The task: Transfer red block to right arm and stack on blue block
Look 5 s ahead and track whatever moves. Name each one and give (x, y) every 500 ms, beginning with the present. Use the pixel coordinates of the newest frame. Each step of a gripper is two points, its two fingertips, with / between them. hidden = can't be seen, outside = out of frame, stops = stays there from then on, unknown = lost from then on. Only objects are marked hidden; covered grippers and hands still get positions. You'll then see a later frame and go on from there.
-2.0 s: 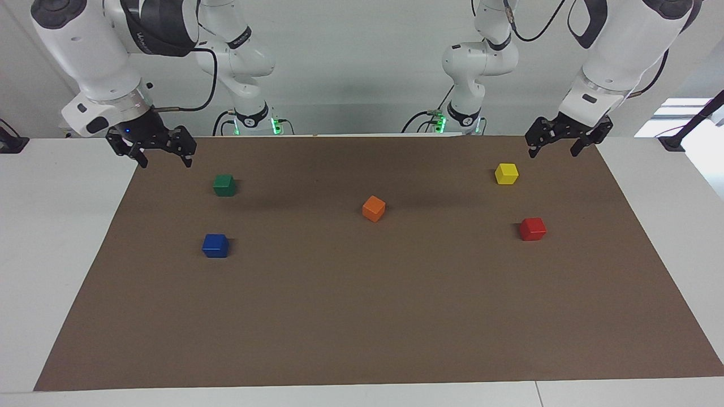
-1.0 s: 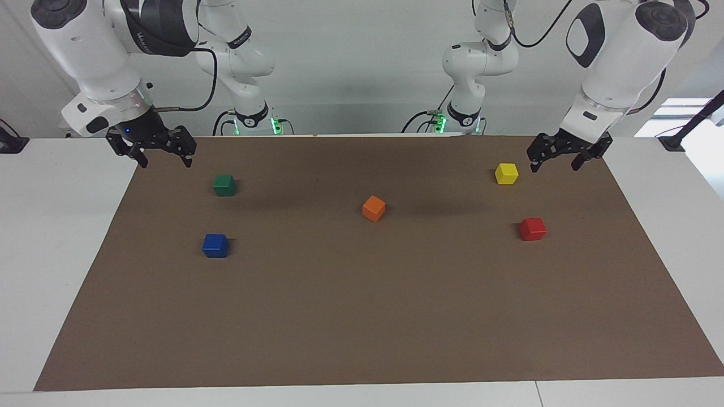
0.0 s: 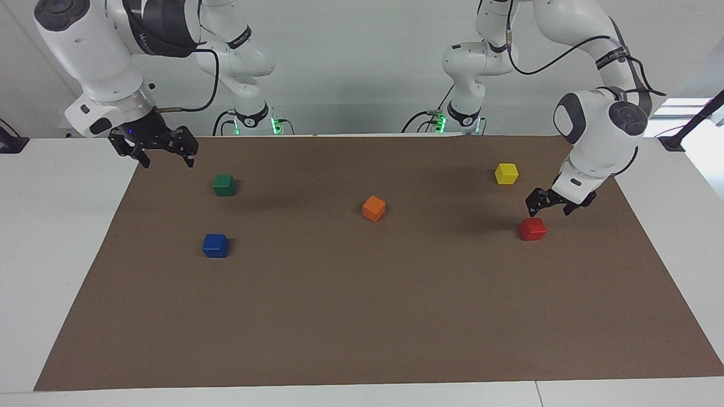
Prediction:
red block: (533, 228) (533, 228) (533, 228) (533, 228) (530, 228) (530, 212) (511, 190) (454, 159) (415, 155) (380, 151) (376, 151)
robot's left gripper: (531, 222)/(562, 220) (524, 228)/(554, 225) (519, 232)/(548, 229) (519, 231)/(547, 228) (519, 232)/(534, 230) (522, 219)/(534, 212) (507, 199)/(512, 187) (452, 172)/(449, 155) (410, 165)/(405, 145) (379, 165)/(373, 146) (375, 164)/(369, 146)
robot's right gripper: (151, 166)/(191, 165) (193, 182)/(226, 174) (217, 173)/(232, 153) (243, 168)/(239, 142) (258, 177)/(237, 153) (285, 178)/(262, 156) (317, 169)/(292, 148) (348, 165)/(325, 146) (359, 168)/(338, 149) (379, 165)/(359, 145) (378, 166)/(358, 146)

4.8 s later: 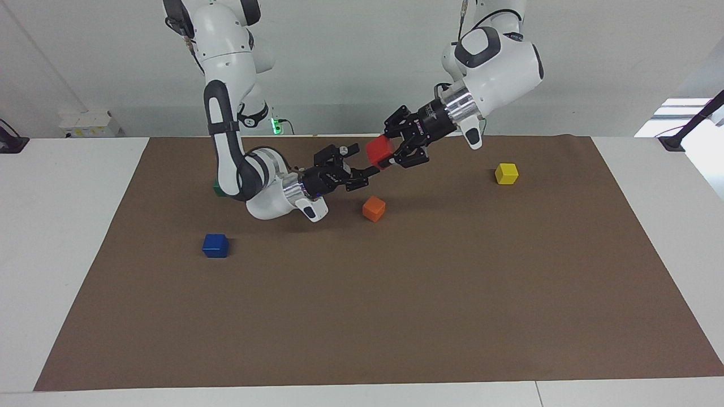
red block: (380, 151) (371, 151) (365, 153) (367, 155) (369, 158) (371, 161) (370, 163) (355, 157) (282, 173) (230, 190) (206, 213)
robot's left gripper: (379, 164)/(373, 146) (368, 164)/(362, 147) (366, 165)/(359, 148) (368, 167)/(361, 150) (370, 168)/(362, 147) (387, 175)/(374, 147) (438, 190)/(426, 164) (477, 194)/(481, 178) (515, 195)/(532, 180) (529, 183)/(555, 171) (534, 163)/(566, 154)
robot's right gripper: (378, 166)/(358, 146) (378, 167)/(359, 147) (383, 167)/(364, 147) (383, 163)/(371, 150) (383, 166)/(372, 153) (384, 169)/(373, 156) (381, 178)/(375, 164) (357, 168)/(359, 154) (271, 187)/(284, 178) (214, 203)/(234, 200) (198, 222)/(220, 221)

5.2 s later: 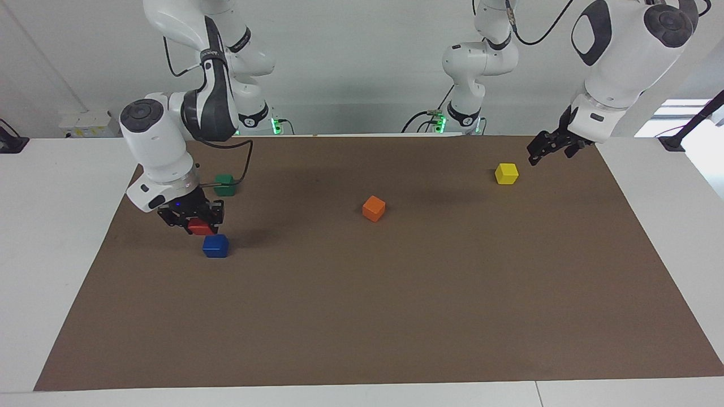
red block: (201, 223) (201, 236) stops
robot's right gripper: (192, 232)/(214, 231) (192, 247)/(213, 246) (198, 245)/(219, 244) (199, 244)/(220, 244) (199, 244)/(219, 244) (199, 244)/(219, 244) (198, 245)/(218, 245) (197, 247)/(217, 247) (197, 247)/(217, 248) (195, 247)/(223, 247) (191, 246)/(224, 246)

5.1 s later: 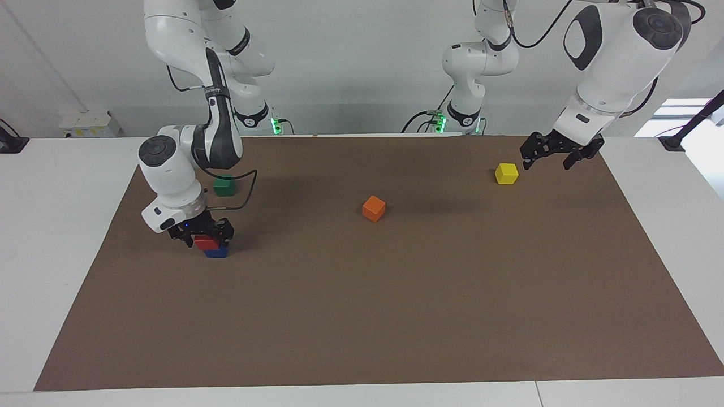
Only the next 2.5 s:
robot's right gripper: (189, 243)/(222, 243) (179, 211)/(215, 211) (166, 167)/(205, 164) (153, 157)/(194, 154) stops

